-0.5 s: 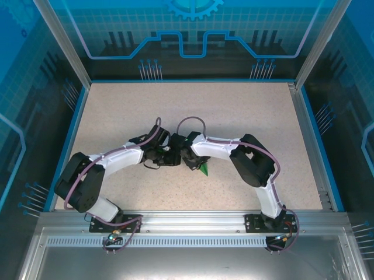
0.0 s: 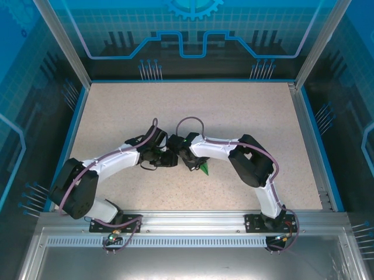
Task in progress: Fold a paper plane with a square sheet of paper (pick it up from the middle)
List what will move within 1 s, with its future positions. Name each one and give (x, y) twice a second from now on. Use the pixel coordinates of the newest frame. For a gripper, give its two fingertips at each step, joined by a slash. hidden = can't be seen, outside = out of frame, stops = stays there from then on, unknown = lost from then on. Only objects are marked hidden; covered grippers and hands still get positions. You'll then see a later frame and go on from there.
robot's left gripper: (169, 163)/(176, 163) (166, 160)/(173, 160) (163, 146)/(177, 147)
robot's right gripper: (200, 161)/(201, 161) (200, 162)/(204, 160) (199, 154)/(208, 149)

